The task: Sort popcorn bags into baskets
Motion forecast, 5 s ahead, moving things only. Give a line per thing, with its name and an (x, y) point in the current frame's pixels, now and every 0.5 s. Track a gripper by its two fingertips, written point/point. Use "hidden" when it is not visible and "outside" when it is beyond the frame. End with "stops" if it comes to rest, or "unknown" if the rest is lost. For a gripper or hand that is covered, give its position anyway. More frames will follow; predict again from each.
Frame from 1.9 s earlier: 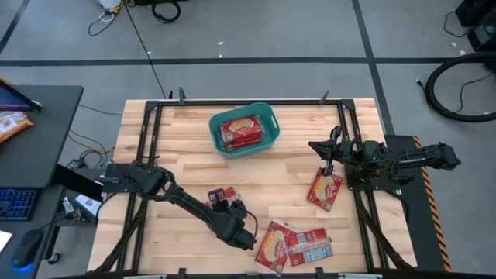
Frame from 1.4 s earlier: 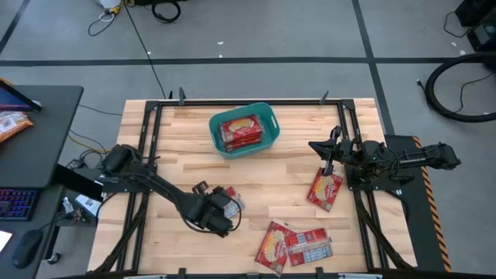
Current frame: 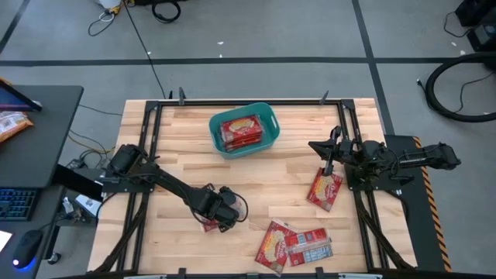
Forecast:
red popcorn bag: (221, 212) (226, 203) (232, 195) (246, 152) (238, 127) stops
red popcorn bag: (276, 246) (276, 246) (276, 246) (276, 246) (276, 246) (276, 246) (276, 246) (276, 246) (276, 246) (274, 219) (266, 198)
left gripper: (210, 201)/(224, 222) (216, 193)/(229, 214) (222, 184)/(234, 206) (238, 142)/(244, 164) (231, 115)/(238, 137) (236, 114)/(245, 139) (255, 157)/(257, 186) (270, 206)/(269, 231) (276, 233)/(271, 249) (270, 214)/(269, 220) (258, 208)/(262, 212)

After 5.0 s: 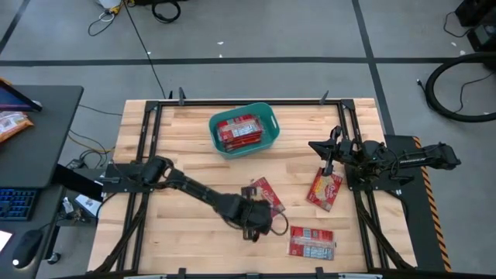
red popcorn bag: (266, 198) (265, 197) (264, 197) (260, 191) (252, 182) (247, 175) (247, 175) (248, 175) (250, 177) (253, 177) hidden
red popcorn bag: (312, 243) (312, 243) (313, 243) (302, 231) (288, 215) (284, 211) stops
left gripper: (258, 208)/(262, 212) (274, 219)/(276, 223) (290, 230)/(290, 234) (286, 222)/(286, 227) (266, 206)/(270, 209) (249, 199)/(261, 200) (243, 195)/(260, 197) (240, 191)/(260, 192) (240, 185)/(260, 185) (239, 173)/(258, 171) (240, 144)/(257, 145)

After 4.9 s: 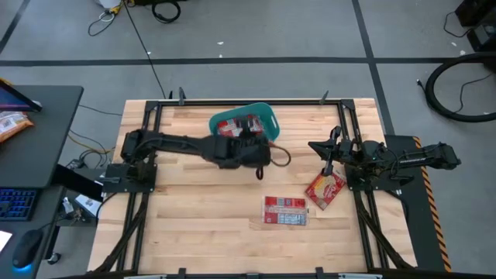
red popcorn bag: hidden (257, 126) (246, 125) (237, 124) stops
red popcorn bag: (284, 211) (284, 211) (284, 211) (284, 211) (284, 211) (284, 211) (284, 211) (280, 208) (256, 195) (232, 182) (232, 182)
left gripper: (238, 150)/(257, 147) (248, 120)/(257, 135) (239, 117)/(247, 134) (233, 117)/(240, 138) (241, 132)/(245, 155) (253, 162)/(255, 186) (270, 205)/(272, 226) (274, 208)/(276, 220) (252, 204)/(255, 209) (229, 200)/(234, 198) (227, 200)/(235, 197)

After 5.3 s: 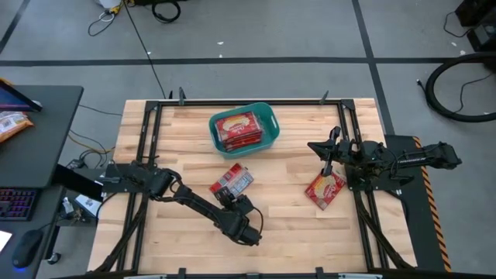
red popcorn bag: (232, 182) (232, 182) (232, 182) (232, 182) (232, 182) (233, 183) (240, 173) (247, 163) (245, 141) (240, 130) (236, 126)
left gripper: (226, 201)/(236, 196) (219, 199)/(239, 192) (215, 189)/(239, 190) (214, 177)/(236, 194) (217, 175)/(236, 196) (222, 174)/(236, 193) (229, 164)/(241, 183) (235, 154)/(246, 173) (234, 132)/(243, 152) (231, 120)/(238, 141) (233, 119)/(243, 141)

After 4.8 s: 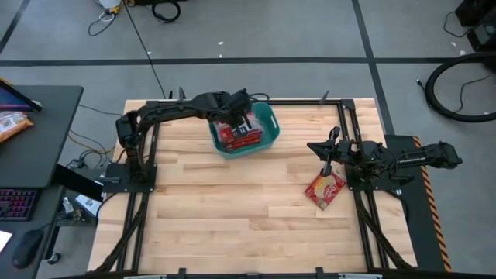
red popcorn bag: (325, 188) (325, 188) (325, 188) (325, 188) (325, 188) (321, 189) (277, 180) (270, 181) stops
left gripper: (229, 115)/(236, 137) (241, 124)/(252, 148) (257, 139)/(269, 163) (290, 164)/(298, 183) (315, 182)/(318, 189) (309, 188)/(310, 192) (272, 190)/(275, 192) (266, 196)/(271, 197) (261, 198)/(272, 200) (257, 199)/(277, 201) (256, 198)/(279, 200)

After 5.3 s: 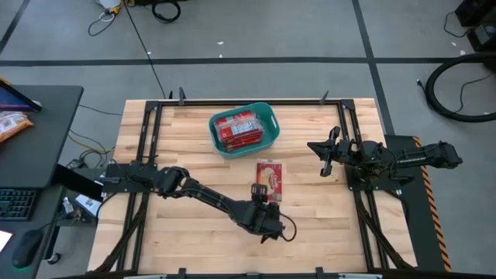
red popcorn bag: (269, 181) (269, 181) (269, 181) (270, 186) hidden (254, 120) (242, 120) stops
left gripper: (255, 198)/(281, 199) (255, 192)/(282, 195) (256, 191)/(278, 194) (255, 190)/(277, 192) (249, 168)/(271, 169) (245, 133)/(265, 136) (235, 113)/(246, 127) (229, 113)/(239, 132) (226, 114)/(235, 134) (223, 114)/(230, 136) (221, 115)/(228, 137)

